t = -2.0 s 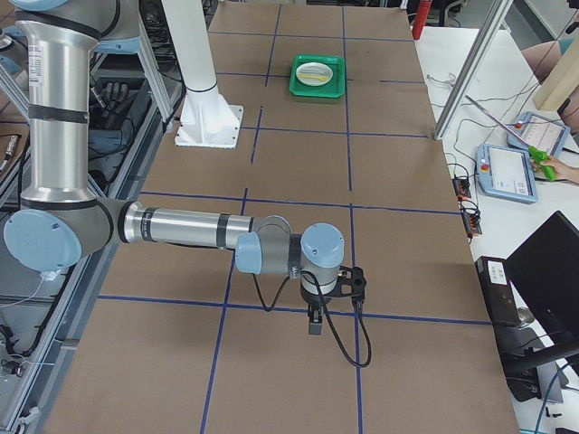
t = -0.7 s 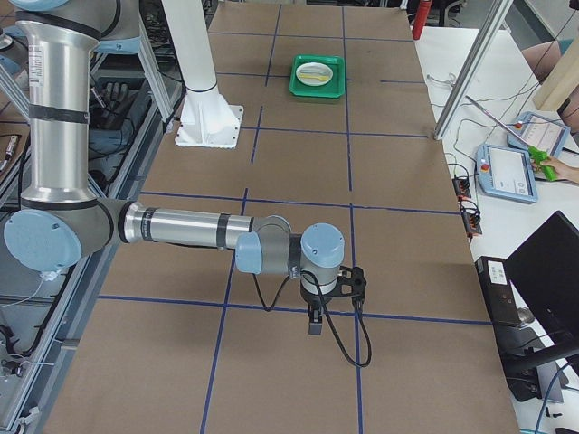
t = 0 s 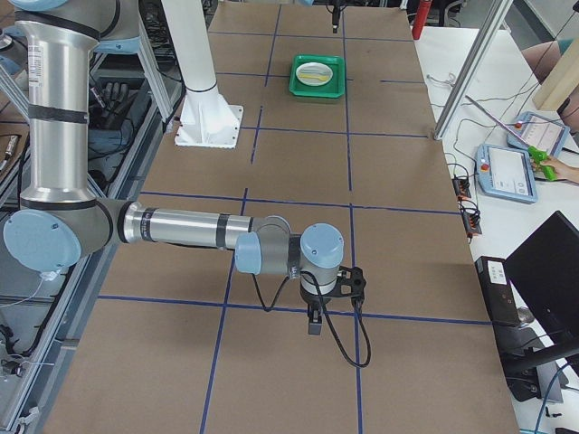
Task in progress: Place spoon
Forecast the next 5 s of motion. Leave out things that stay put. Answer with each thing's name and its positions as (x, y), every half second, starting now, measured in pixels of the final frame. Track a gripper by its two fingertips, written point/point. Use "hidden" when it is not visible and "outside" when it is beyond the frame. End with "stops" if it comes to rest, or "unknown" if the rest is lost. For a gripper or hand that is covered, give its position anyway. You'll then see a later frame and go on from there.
right gripper: (335, 33)/(335, 30) (327, 52)/(327, 49) (320, 71)/(320, 67) (316, 77)/(317, 74) (315, 79)/(316, 75) (314, 80)/(315, 77) (314, 80)/(315, 77) (314, 79)/(314, 77) (314, 78)/(314, 77) (313, 76)/(313, 74) (315, 81)/(315, 79)

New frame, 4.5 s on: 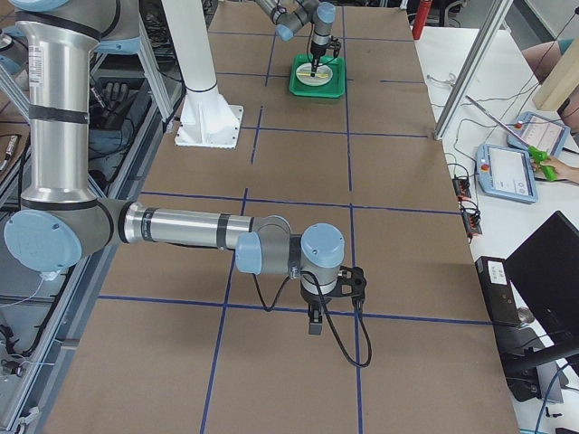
yellow plastic spoon: (313, 74) (314, 79) (315, 85) (316, 88) stops
right gripper: (313, 76)/(313, 74) (315, 81)/(315, 79) (317, 86)/(317, 85) (319, 88)/(319, 86) (322, 89)/(322, 85) outside outside outside outside outside outside

